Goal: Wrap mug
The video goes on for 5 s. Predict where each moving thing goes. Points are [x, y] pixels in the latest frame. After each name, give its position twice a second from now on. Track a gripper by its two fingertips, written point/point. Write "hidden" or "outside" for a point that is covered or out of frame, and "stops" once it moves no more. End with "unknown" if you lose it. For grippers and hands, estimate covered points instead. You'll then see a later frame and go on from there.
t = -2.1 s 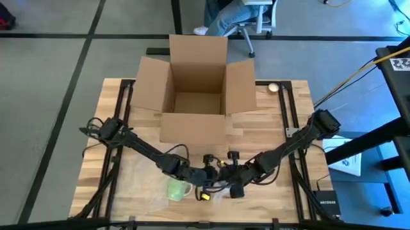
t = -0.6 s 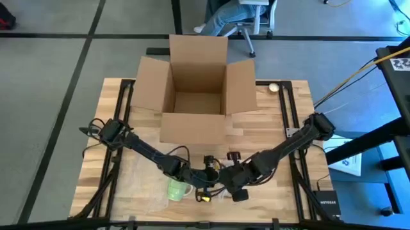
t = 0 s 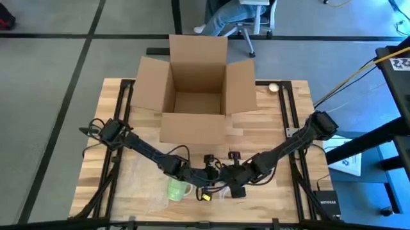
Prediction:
left gripper: [223, 180]/[223, 178] [223, 180]/[223, 178] [223, 180]/[223, 178] [223, 181]/[223, 178] [224, 180]/[224, 178] [224, 180]/[224, 178] [224, 181]/[224, 178] [224, 181]/[224, 178] [224, 181]/[224, 178] [224, 181]/[224, 178] [212, 189]/[212, 187]
right gripper: [217, 183]/[216, 175] [217, 183]/[216, 175] [217, 182]/[215, 175] [218, 180]/[217, 172] [217, 179]/[216, 172] [217, 180]/[216, 172] [220, 181]/[219, 173] [223, 183]/[225, 173] [225, 185]/[230, 174] [222, 183]/[229, 174] [223, 188]/[228, 180]

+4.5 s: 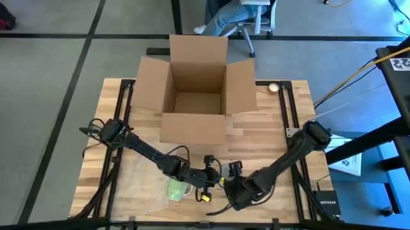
bubble-wrapped white mug: [230, 178] [227, 186] [224, 193] [205, 127] [200, 79] [202, 92] [200, 97] [199, 98] stops
left gripper: [224, 181]/[224, 178] [212, 189]/[212, 187] [200, 198]/[200, 195] [190, 195]/[190, 192] [189, 188]/[189, 186] [189, 189]/[189, 186] [189, 189]/[189, 187] [189, 189]/[189, 187] [188, 189]/[188, 187] [185, 191]/[185, 188] [177, 198]/[177, 196]
right gripper: [222, 183]/[229, 174] [223, 188]/[228, 181] [223, 193]/[227, 187] [207, 131]/[207, 124] [201, 86]/[199, 79] [201, 96]/[199, 90] [201, 100]/[198, 93] [206, 104]/[199, 92] [213, 112]/[209, 93] [220, 164]/[221, 144] [209, 188]/[213, 171]

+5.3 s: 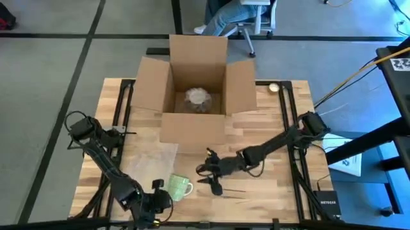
green mug: [178, 188] [178, 188] [181, 186] [184, 185] [217, 183] [229, 183] [229, 182] [225, 183] [224, 184] [223, 184] [221, 187]
clear bubble wrap sheet: [149, 176] [149, 176] [149, 176] [149, 176] [149, 177] [164, 183] [181, 185] [182, 185] [181, 185] [177, 185] [164, 174]
left gripper: [170, 204]/[170, 202] [172, 203]/[172, 200] [175, 201]/[175, 198] [177, 202]/[177, 199] [161, 187]/[160, 185] [179, 188]/[178, 186] [191, 180]/[190, 178] [167, 181]/[166, 178] [164, 177]/[163, 174] [161, 176]/[160, 173] [158, 160]/[158, 158]
right gripper: [197, 181]/[201, 165] [188, 181]/[192, 167] [185, 192]/[182, 179] [188, 190]/[187, 183] [217, 190]/[218, 185] [228, 189]/[231, 185] [228, 188]/[232, 184] [224, 189]/[227, 185] [223, 190]/[227, 185] [223, 190]/[226, 185] [222, 193]/[225, 188]

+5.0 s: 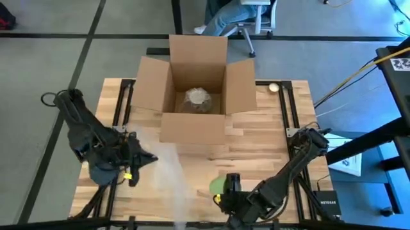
green mug: [221, 187] [212, 198] [210, 195] [247, 176] [267, 158] stops
clear bubble wrap sheet: [164, 174] [172, 171] [179, 158] [178, 162] [177, 165] [177, 167] [177, 167] [179, 168] [181, 168] [183, 165] [184, 163]
left gripper: [158, 160]/[158, 158] [163, 153]/[162, 151] [167, 144]/[166, 142] [166, 148]/[165, 146] [164, 152]/[163, 150] [166, 153]/[165, 151] [166, 154]/[165, 152] [169, 156]/[168, 154] [171, 155]/[171, 153] [173, 154]/[172, 152] [174, 152]/[173, 150]
right gripper: [222, 193]/[225, 188] [215, 203]/[218, 198] [213, 201]/[216, 196] [243, 181]/[247, 178] [261, 162]/[265, 158] [263, 160]/[266, 157] [254, 164]/[262, 154] [222, 194]/[224, 180] [200, 204]/[198, 191] [194, 190]/[196, 181] [189, 182]/[193, 176]

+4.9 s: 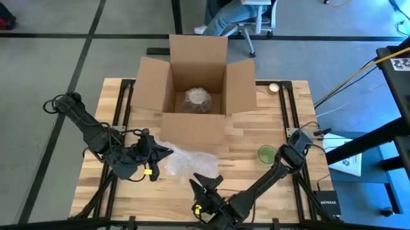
right gripper: [190, 180]/[194, 173] [187, 190]/[190, 190] [190, 190]/[194, 187] [194, 190]/[198, 184] [196, 194]/[200, 187] [197, 204]/[198, 196] [205, 203]/[209, 196] [203, 194]/[208, 189] [194, 188]/[203, 183] [190, 184]/[202, 180] [192, 185]/[200, 179]

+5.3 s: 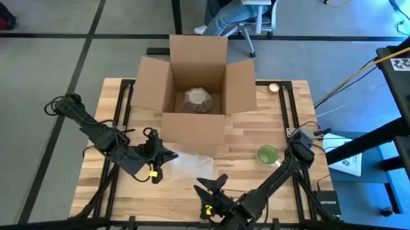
clear bubble wrap sheet: [186, 164] [196, 162] [200, 161] [203, 160] [201, 160] [202, 165] [201, 164] [203, 161] [201, 157] [196, 168] [190, 186]
left gripper: [179, 156]/[178, 154] [187, 156]/[187, 154] [189, 159]/[188, 157] [190, 161]/[189, 159] [190, 162]/[189, 160] [191, 158]/[190, 156] [191, 157]/[190, 155] [190, 158]/[190, 156] [190, 161]/[190, 159] [189, 158]/[189, 157] [187, 155]/[186, 153]
right gripper: [194, 185]/[197, 178] [190, 178]/[192, 172] [191, 180]/[193, 172] [196, 173]/[198, 164] [192, 172]/[197, 171] [196, 189]/[199, 187] [188, 179]/[191, 178] [193, 170]/[195, 163] [193, 169]/[197, 160] [198, 183]/[202, 177] [206, 205]/[209, 202]

